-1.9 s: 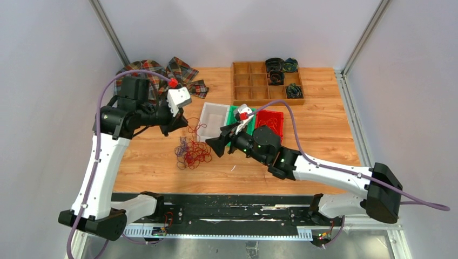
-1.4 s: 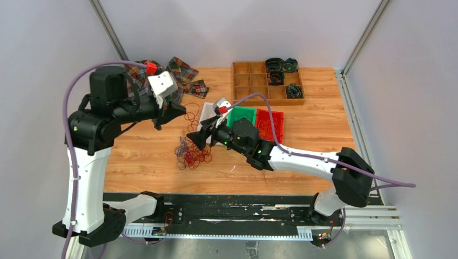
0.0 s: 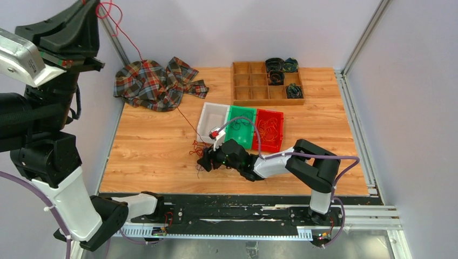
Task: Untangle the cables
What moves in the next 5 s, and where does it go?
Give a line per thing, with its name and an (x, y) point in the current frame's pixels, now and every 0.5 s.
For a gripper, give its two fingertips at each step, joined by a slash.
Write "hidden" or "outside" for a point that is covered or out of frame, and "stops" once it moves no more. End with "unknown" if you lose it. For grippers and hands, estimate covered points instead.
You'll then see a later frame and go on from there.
short red cable: (200, 150) (201, 150) (201, 150) (201, 150) (201, 150) (201, 150) (202, 147) (203, 143) (204, 130) (205, 119) hidden
long red cable: (159, 87) (152, 110) (151, 136) (155, 147) (154, 147) (155, 151) (155, 151) (155, 151) (156, 150) (162, 153) (164, 153)
purple cable: (201, 162) (179, 150) (151, 159) (145, 167) stops
robot's left gripper: outside outside (134, 48)/(134, 48) (137, 53)/(137, 53) (141, 62)/(141, 62) (147, 74)/(147, 74) (146, 77)/(147, 77) (146, 77)/(146, 77) (148, 81)/(148, 81) (158, 95)/(158, 95) (176, 124)/(176, 124)
robot's right gripper: (198, 161)/(206, 154) (203, 168)/(213, 160) (205, 161)/(215, 152) (201, 153)/(210, 146) (205, 149)/(206, 148) (203, 138)/(209, 133) (203, 151)/(210, 146) (203, 142)/(204, 142) (206, 112)/(206, 112) (209, 107)/(210, 107) (209, 108)/(209, 107)

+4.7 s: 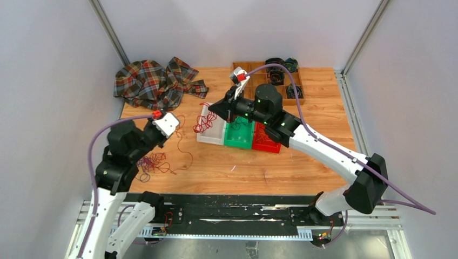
short red cable: (205, 119) hidden hidden hidden hidden (215, 122) stops
long red cable: (166, 156) (162, 151) (158, 146) (154, 141) (159, 133) (174, 133) (193, 147) (195, 160) (196, 162) (195, 159) (193, 157)
purple cable: (145, 167) (145, 166) (145, 166) (146, 165) (160, 163) (181, 157) (198, 152) (200, 153) (200, 153) (200, 149) (200, 146)
robot's left gripper: (174, 120)/(174, 120) (171, 113)/(171, 113) (158, 84)/(159, 84) (142, 54)/(143, 54) (134, 48)/(134, 48) (138, 58)/(139, 58) (173, 113)/(180, 124) (181, 135)/(186, 152) (187, 150)/(189, 166) (186, 145)/(186, 145) (183, 134)/(183, 134)
robot's right gripper: (209, 108)/(209, 107) (208, 103)/(208, 103) (205, 111)/(218, 102) (182, 146)/(191, 132) (168, 166)/(173, 155) (187, 156)/(187, 156) (201, 150)/(201, 149) (197, 147)/(197, 147) (195, 144)/(195, 143) (196, 144)/(196, 144) (209, 146)/(214, 142)

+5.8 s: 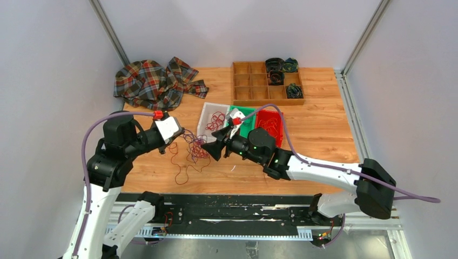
robot's left gripper: (185, 130)/(185, 130) (185, 129)/(185, 129) (185, 126)/(185, 126) (186, 124)/(186, 124) (184, 122)/(184, 122) (184, 122)/(184, 122) (185, 123)/(185, 123) (178, 113)/(189, 138) (187, 128)/(195, 145) (196, 129)/(196, 131) (187, 116)/(187, 116)
robot's right gripper: (201, 145)/(211, 134) (192, 130)/(203, 117) (188, 128)/(197, 119) (197, 133)/(206, 127) (203, 138)/(215, 128) (193, 136)/(204, 122) (185, 127)/(187, 123) (193, 125)/(194, 124) (194, 123)/(195, 122) (191, 124)/(191, 124) (195, 128)/(204, 118)

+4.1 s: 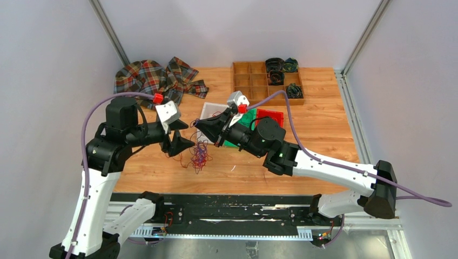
long red cable: (195, 158) (191, 155) (186, 151) (186, 151) (188, 153) (192, 154) (201, 153) (198, 156) (196, 158) (196, 161) (195, 163)
purple cable: (200, 149) (195, 144) (189, 139) (188, 138) (189, 139) (195, 138) (207, 134) (203, 139) (198, 145) (195, 151) (192, 154)
robot's left gripper: (188, 127)/(195, 143) (196, 130)/(197, 130) (185, 112)/(185, 112) (186, 112)/(186, 112) (187, 114)/(187, 114) (183, 110)/(183, 110) (178, 105)/(179, 106) (187, 114)/(196, 134) (189, 112)/(194, 133) (187, 125)/(188, 132) (185, 130)/(185, 130)
robot's right gripper: (194, 123)/(194, 122) (191, 125)/(191, 124) (195, 128)/(204, 118) (196, 127)/(207, 114) (183, 117)/(195, 106) (189, 124)/(199, 116) (203, 121)/(203, 121) (199, 121)/(199, 120) (188, 135)/(188, 135) (181, 141)/(181, 140) (178, 142)/(181, 136)

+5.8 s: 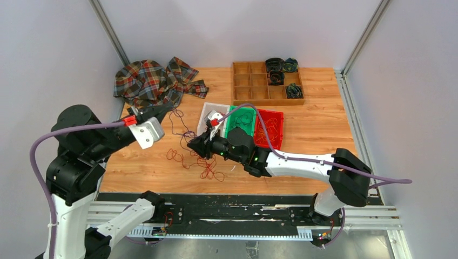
purple cable: (184, 131) (183, 125) (173, 121) (166, 118) (166, 116) (160, 111) (144, 99) (168, 113) (189, 125) (193, 129) (196, 137)
robot's left gripper: (174, 103)/(174, 103) (152, 69)/(152, 69) (140, 59)/(141, 59) (144, 62)/(144, 62) (139, 59)/(139, 59) (105, 34)/(105, 34) outside (145, 56)/(145, 56) (158, 73)/(158, 73) (165, 80)/(165, 80) (168, 88)/(168, 88)
robot's right gripper: (188, 144)/(190, 141) (193, 150)/(195, 148) (197, 145)/(203, 140) (185, 132)/(189, 127) (201, 147)/(201, 147) (209, 153)/(209, 153) (213, 154)/(213, 154) (204, 134)/(205, 133) (213, 110)/(214, 109) (210, 124)/(214, 121) (206, 128)/(215, 116)

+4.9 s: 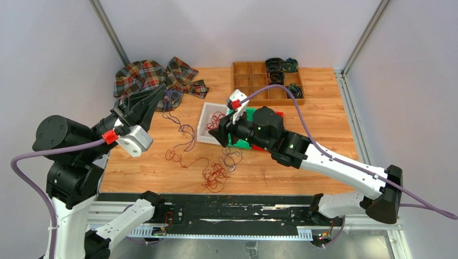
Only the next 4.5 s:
purple cable: (196, 137) (195, 138) (198, 137) (197, 140) (197, 140) (198, 133) (210, 135) (223, 138) (231, 142) (232, 147)
robot's left gripper: (167, 85)/(168, 85) (170, 92)/(170, 92) (172, 94)/(172, 94) (171, 94)/(171, 94) (168, 90)/(168, 90) (161, 81)/(161, 81) (162, 79)/(162, 80) (194, 77)/(194, 77) (240, 85)/(240, 85) (240, 84)/(240, 84)
robot's right gripper: (209, 131)/(218, 121) (196, 131)/(202, 113) (177, 128)/(179, 120) (172, 130)/(173, 128) (177, 146)/(177, 145) (187, 157)/(189, 152) (197, 151)/(200, 146) (233, 121)/(245, 116) (271, 112)/(285, 113) (276, 115)/(289, 116)

